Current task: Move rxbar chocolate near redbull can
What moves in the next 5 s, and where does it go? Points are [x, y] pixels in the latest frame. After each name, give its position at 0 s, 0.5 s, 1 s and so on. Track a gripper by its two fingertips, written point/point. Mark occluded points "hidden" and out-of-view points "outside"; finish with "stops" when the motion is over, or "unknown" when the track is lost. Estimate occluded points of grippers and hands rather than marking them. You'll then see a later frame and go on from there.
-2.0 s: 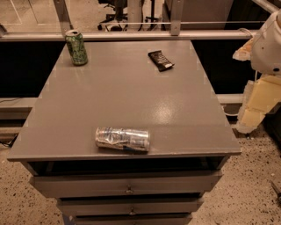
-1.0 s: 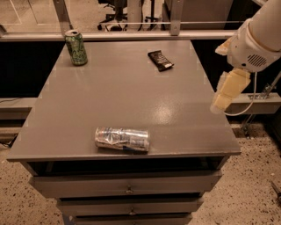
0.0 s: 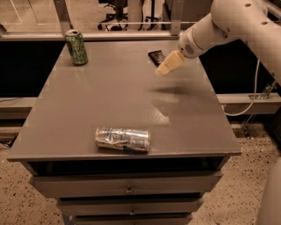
robot gripper with yellow fingers: [158, 73]/[178, 43] [154, 69]/[175, 43] [152, 65]/[172, 44] [153, 66]/[171, 47] [153, 66]/[168, 51] [154, 65]/[165, 54] [155, 64]/[162, 57] stops

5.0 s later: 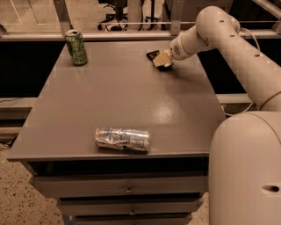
black rxbar chocolate bar: [160, 60] [160, 60] [160, 60] [160, 61] [160, 61] [160, 61] [159, 60] [159, 59] [159, 57] [167, 55] [174, 64]
robot gripper with yellow fingers: [155, 64]/[162, 57] [155, 64]/[162, 56] [155, 64]/[162, 56] [151, 65]/[167, 50] [151, 66]/[172, 49] [153, 65]/[169, 52] [158, 63]/[163, 58] [158, 62]/[162, 56] [157, 59]/[160, 54] [165, 58]/[167, 53] [173, 65]/[175, 60]

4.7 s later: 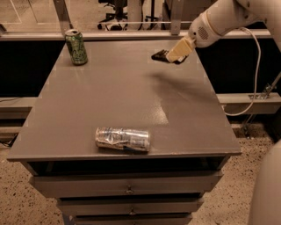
black rxbar chocolate bar: [170, 57] [176, 67] [175, 75] [173, 81] [178, 93] [181, 107] [178, 122] [172, 127] [168, 130] stops
robot gripper with yellow fingers: [169, 59]/[170, 54] [176, 68]/[177, 63] [176, 76]/[177, 70] [177, 82]/[177, 75] [183, 93]/[183, 85] [187, 109]/[186, 99] [184, 124]/[182, 114] [177, 131]/[176, 121] [175, 135]/[172, 120] [181, 141]/[171, 111] [187, 140]/[174, 101]

